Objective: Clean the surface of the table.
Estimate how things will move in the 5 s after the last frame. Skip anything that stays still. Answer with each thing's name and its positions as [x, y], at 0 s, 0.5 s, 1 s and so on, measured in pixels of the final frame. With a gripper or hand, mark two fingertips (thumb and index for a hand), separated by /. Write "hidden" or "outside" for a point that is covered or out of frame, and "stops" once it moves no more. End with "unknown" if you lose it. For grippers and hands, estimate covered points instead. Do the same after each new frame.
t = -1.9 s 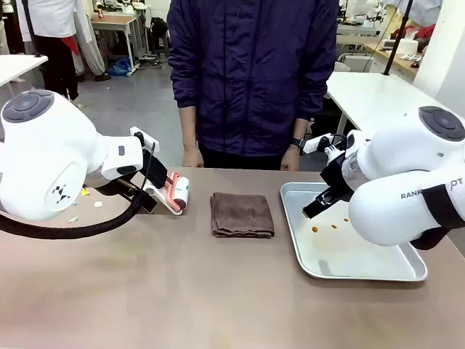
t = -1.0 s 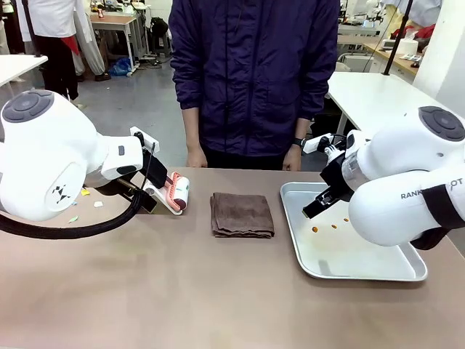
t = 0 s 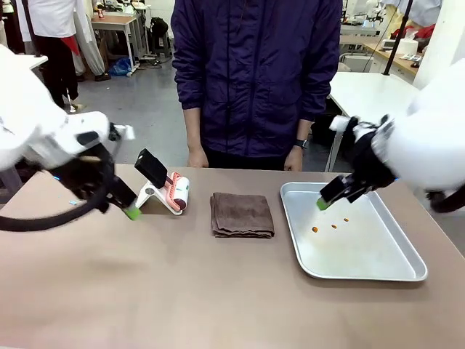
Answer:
robot's left gripper: [137, 218]/[111, 212] [83, 164]/[66, 183] [8, 150]/[13, 186] [18, 149]/[24, 185] [14, 149]/[21, 185] [47, 141]/[47, 175] [120, 144]/[103, 169] [132, 155]/[109, 174] [135, 155]/[113, 175] [142, 154]/[119, 173] [155, 153]/[132, 173]
robot's right gripper: [347, 200]/[319, 206] [379, 189]/[360, 165] [452, 190]/[449, 152] [457, 199]/[458, 161] [458, 198]/[458, 160] [431, 185]/[419, 153] [333, 181]/[306, 169] [298, 205]/[270, 203] [301, 208]/[273, 205] [290, 210]/[262, 209] [272, 214]/[242, 214]

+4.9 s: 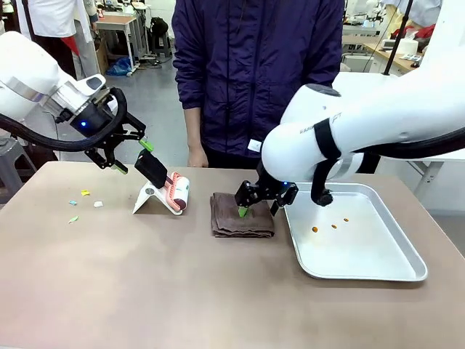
pink lint roller with black handle: [165, 181] [165, 181] [165, 181] [165, 181] [165, 181] [166, 181] [165, 180] [168, 169] [160, 152] [113, 149] [54, 156]
brown cloth: [242, 215] [242, 215] [242, 215] [243, 214] [243, 214] [243, 214] [243, 214] [243, 213] [237, 192] [278, 177] [345, 175]
robot's left gripper: [153, 152]/[130, 172] [161, 156]/[138, 176] [161, 156]/[139, 176] [163, 158]/[141, 177] [160, 162]/[144, 176] [155, 169]/[150, 173] [155, 168]/[149, 173] [157, 159]/[152, 164] [149, 141]/[146, 147] [91, 131]/[92, 140] [4, 156]/[9, 165]
robot's right gripper: [271, 214]/[242, 214] [272, 212]/[242, 215] [273, 214]/[244, 215] [274, 214]/[244, 216] [259, 217]/[250, 216] [254, 216]/[248, 216] [252, 216]/[249, 216] [253, 215]/[250, 214] [240, 188]/[237, 187] [260, 159]/[260, 156] [368, 165]/[371, 162]

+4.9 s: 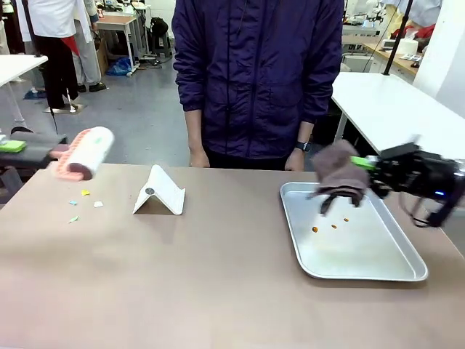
pink lint roller with black handle: [60, 153] [30, 169] [0, 185] stops
brown cloth: [339, 174] [368, 180] [397, 186] [397, 186] [397, 186] [397, 186] [397, 186] [394, 188] [380, 199] [375, 206] [374, 206]
hand on the right: [287, 172]/[293, 178] [287, 171]/[293, 178] [287, 171]/[293, 177] [286, 171]/[292, 177] [286, 171]/[291, 177] [292, 159]/[306, 170] [299, 146]/[320, 163] [304, 137]/[331, 157] [302, 137]/[328, 159] [301, 138]/[326, 159] [297, 140]/[316, 159]
robot's left gripper: [22, 149]/[27, 158] outside outside stops
robot's right gripper: [349, 165]/[351, 161] [408, 171]/[410, 168] [408, 177]/[411, 173] [408, 177]/[411, 173] [408, 177]/[411, 173] [408, 177]/[411, 173] [408, 177]/[411, 173] [408, 177]/[411, 173] [379, 198]/[380, 195] [380, 198]/[379, 196] [379, 202]/[377, 201]

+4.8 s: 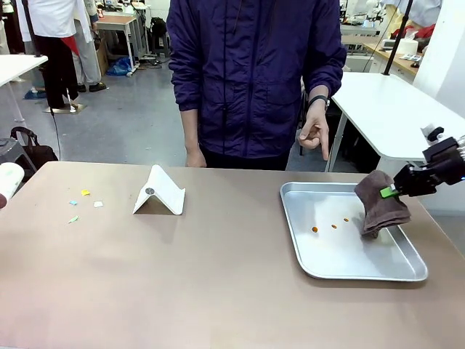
brown cloth: [381, 204] [364, 209] [346, 215] [335, 218] [329, 220] [329, 221] [352, 217] [352, 208] [358, 192] [366, 188] [366, 188]
hand on the left: [203, 169]/[198, 177] [203, 170]/[197, 177] [203, 170]/[197, 177] [197, 171]/[192, 179] [189, 174]/[184, 181] [184, 175]/[179, 182] [196, 172]/[191, 179] [214, 169]/[209, 177] stops
hand on the right: [301, 139]/[325, 160] [291, 142]/[303, 157] [280, 144]/[280, 153] [279, 151]/[276, 158] [283, 161]/[285, 167] [286, 169]/[292, 175] [287, 170]/[292, 175] [295, 170]/[300, 177] [292, 169]/[297, 176] stops
robot's right gripper: [384, 197]/[383, 195] [366, 215]/[364, 213] [346, 218]/[344, 216] [321, 223]/[319, 222] [312, 226]/[310, 225] [337, 221]/[335, 220] [365, 217]/[363, 216] [355, 201]/[354, 199] [365, 183]/[366, 180] [375, 177]/[377, 173] [375, 177]/[377, 174]

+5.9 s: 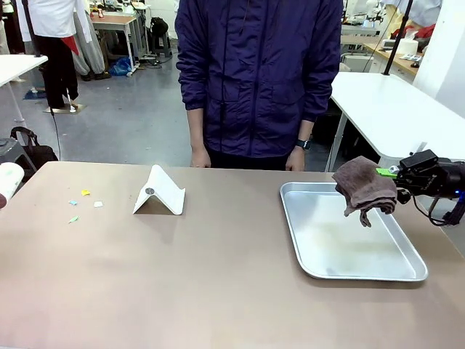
pink lint roller with black handle: [0, 185] [0, 185] [1, 190] [16, 198] [27, 207] [38, 206] [56, 201] [60, 193] [65, 184] [63, 179] [39, 189]
robot's left gripper: outside outside outside outside outside [11, 201]/[7, 208] [33, 196]/[29, 203] [64, 191]/[59, 197] [76, 188]/[72, 194] [30, 170]/[29, 177] outside

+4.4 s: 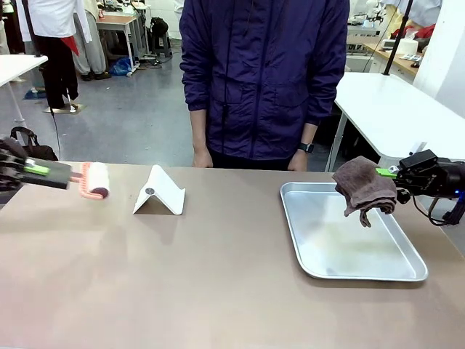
pink lint roller with black handle: [68, 177] [44, 187] [20, 197] [0, 204] [17, 189] [41, 188] [40, 189] [41, 189] [49, 190] [64, 189] [75, 182]
blue paper scrap: hidden hidden hidden [15, 198] [55, 183] [77, 188] [74, 189] [75, 190] hidden hidden hidden
green paper scrap: hidden hidden hidden [10, 214] [52, 198] [76, 198] [71, 198] [72, 198] hidden hidden hidden
robot's left gripper: [49, 175]/[47, 182] outside outside outside outside [19, 183]/[16, 190] [15, 182]/[13, 189] [16, 182]/[14, 189] [25, 184]/[23, 190] [42, 184]/[39, 190] [61, 182]/[59, 188]

